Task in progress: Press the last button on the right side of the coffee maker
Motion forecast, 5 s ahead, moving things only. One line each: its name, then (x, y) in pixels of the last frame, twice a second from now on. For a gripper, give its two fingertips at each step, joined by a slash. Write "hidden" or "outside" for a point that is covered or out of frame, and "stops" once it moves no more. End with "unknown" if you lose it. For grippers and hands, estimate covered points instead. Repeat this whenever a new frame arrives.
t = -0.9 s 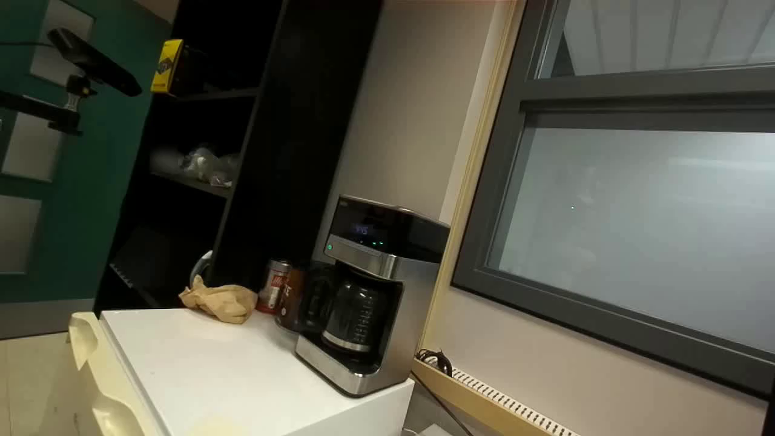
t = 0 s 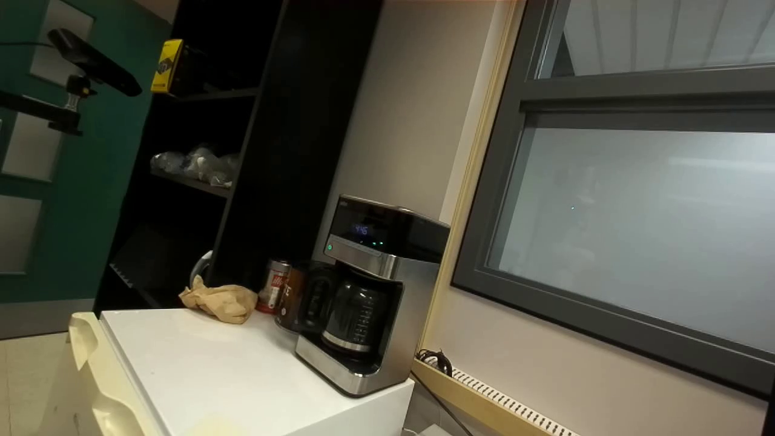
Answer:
gripper: outside outside outside (226, 50)/(173, 56) (255, 111)/(201, 107) (262, 150)/(224, 143) (276, 180)/(270, 179) (303, 205)/(302, 205) (323, 214)/(322, 214) (336, 222)/(336, 222) (350, 232)/(350, 232)

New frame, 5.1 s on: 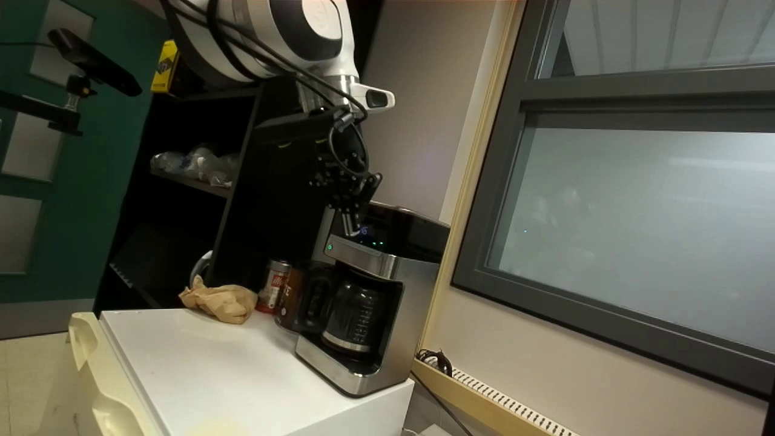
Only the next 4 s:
gripper: (355, 234)/(354, 234) (363, 244)/(363, 244) (370, 252)/(369, 252) (373, 258)/(373, 258) (373, 263)/(373, 263) (373, 262)/(372, 262) (363, 252)/(362, 252) (354, 242)/(354, 242) (343, 238)/(342, 238)

